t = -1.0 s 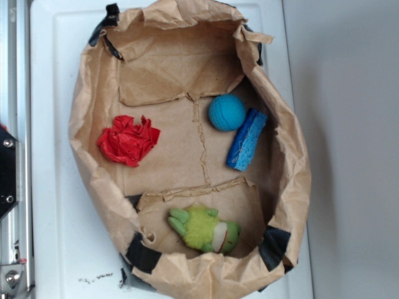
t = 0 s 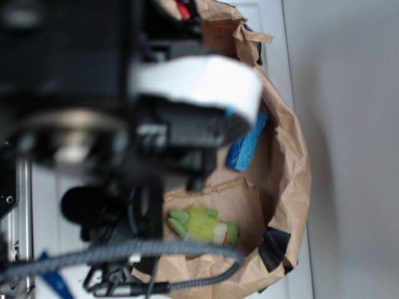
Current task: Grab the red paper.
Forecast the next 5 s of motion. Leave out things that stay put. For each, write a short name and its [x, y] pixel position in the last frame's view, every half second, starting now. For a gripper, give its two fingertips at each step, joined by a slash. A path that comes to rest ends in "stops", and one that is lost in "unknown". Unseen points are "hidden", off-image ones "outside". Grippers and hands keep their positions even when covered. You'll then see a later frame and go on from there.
black robot gripper: [103, 234]/[150, 234] [89, 210]/[134, 212] [22, 103]/[57, 112] [66, 101]/[97, 103] [120, 135]/[150, 135] [113, 140]/[140, 143] [134, 134]/[160, 139] [115, 134]/[146, 140] [111, 121]/[146, 126] [123, 128]/[153, 130] [130, 133]/[156, 133]

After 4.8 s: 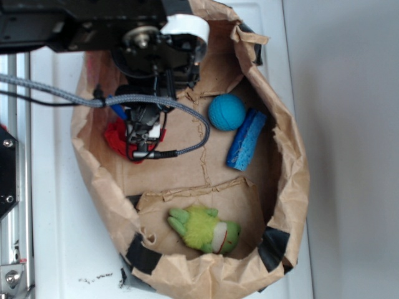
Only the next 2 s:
black robot gripper: [130, 133]/[156, 133] [130, 133]/[156, 133] [118, 143]/[148, 143] [126, 151]/[154, 148] [132, 156]/[157, 151]

